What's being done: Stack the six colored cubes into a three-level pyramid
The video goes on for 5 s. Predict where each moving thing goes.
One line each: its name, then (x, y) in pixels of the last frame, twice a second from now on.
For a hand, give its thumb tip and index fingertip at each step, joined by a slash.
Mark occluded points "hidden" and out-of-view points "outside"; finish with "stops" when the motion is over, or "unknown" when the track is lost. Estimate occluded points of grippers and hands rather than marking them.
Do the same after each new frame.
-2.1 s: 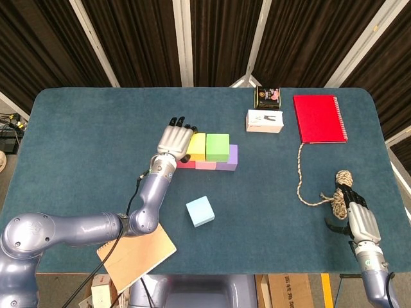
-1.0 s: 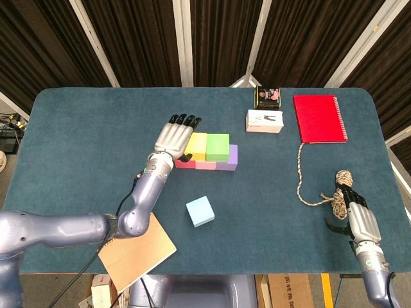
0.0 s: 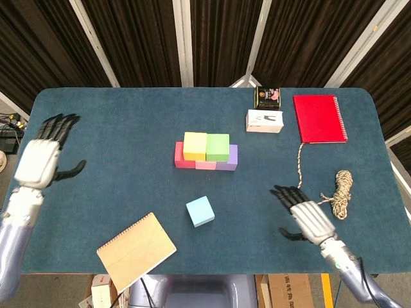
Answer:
light blue cube: (200, 211) (200, 211) (200, 211) (200, 211) (200, 211) (199, 212) (209, 204) (255, 167) (241, 139) (204, 129) (207, 128)
left hand: (85, 161)/(80, 117) (58, 180)/(41, 140) (46, 185)/(23, 148) (42, 184)/(18, 146) (43, 183)/(18, 145) (44, 182)/(18, 145) (44, 183)/(21, 147) (41, 187)/(24, 151) (40, 190)/(26, 154) stops
right hand: (279, 229)/(270, 191) (250, 231)/(233, 194) (225, 229)/(204, 195) (211, 225)/(189, 194) (209, 221)/(191, 196) (207, 222)/(191, 198) (216, 215)/(203, 190) (260, 182)/(252, 151) (245, 154)/(238, 122) (207, 140)/(199, 111) (209, 137)/(205, 110)

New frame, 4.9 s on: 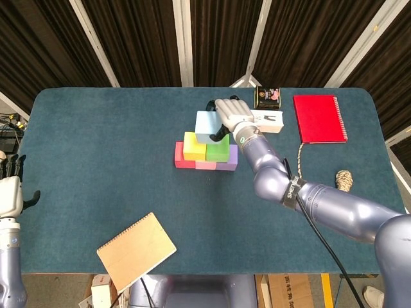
light blue cube: (209, 127) (202, 130) (202, 132) (202, 135) (204, 135) (206, 136) stops
left hand: (39, 191)/(26, 155) (38, 189)/(23, 153) (36, 189)/(21, 153) stops
right hand: (211, 137)/(206, 110) (204, 139)/(198, 113) (204, 141)/(198, 115) (204, 143)/(198, 118) (207, 144)/(201, 119) (208, 145)/(203, 120) (209, 146)/(203, 121) (209, 147)/(203, 121) (209, 149)/(201, 119) (209, 157)/(200, 115) (229, 146)/(223, 94)

